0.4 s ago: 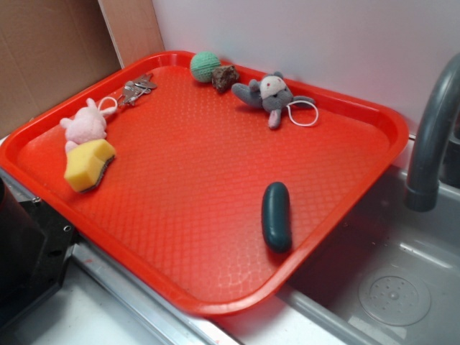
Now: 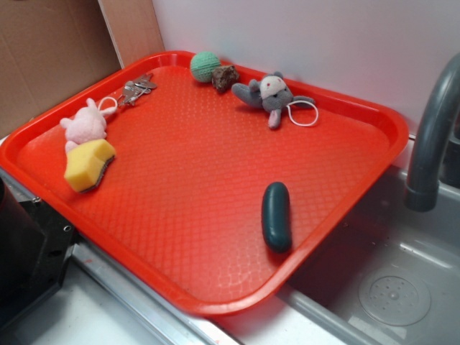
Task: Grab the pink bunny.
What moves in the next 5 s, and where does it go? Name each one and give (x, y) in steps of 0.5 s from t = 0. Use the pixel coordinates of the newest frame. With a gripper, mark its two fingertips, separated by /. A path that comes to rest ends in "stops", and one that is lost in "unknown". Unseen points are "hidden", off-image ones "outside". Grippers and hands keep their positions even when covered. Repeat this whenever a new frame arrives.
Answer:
robot's right gripper: outside outside/(37, 49) (3, 97)/(58, 89) (38, 121)/(87, 114) (69, 129)/(107, 124) (68, 124)/(86, 121) (31, 67)/(46, 67) (20, 49)/(56, 50) (15, 60)/(68, 59) (46, 103)/(97, 104) (57, 140)/(103, 141)

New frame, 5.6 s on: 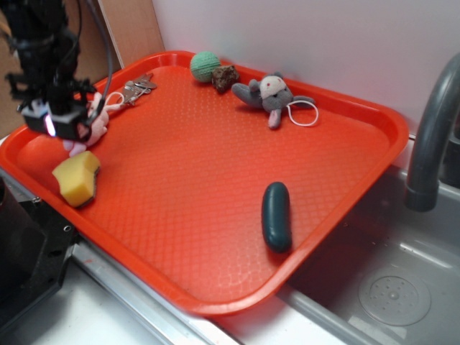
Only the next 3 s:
pink plush bunny: (86, 124) (86, 124) (85, 123) (83, 123) (82, 121) (85, 75) (99, 16)
robot's right gripper: (59, 139)/(79, 142) (70, 74)/(89, 80) (57, 71)/(98, 84) (73, 99)/(112, 111) (67, 137)/(100, 149) (73, 87)/(101, 100) (100, 3)/(131, 17)

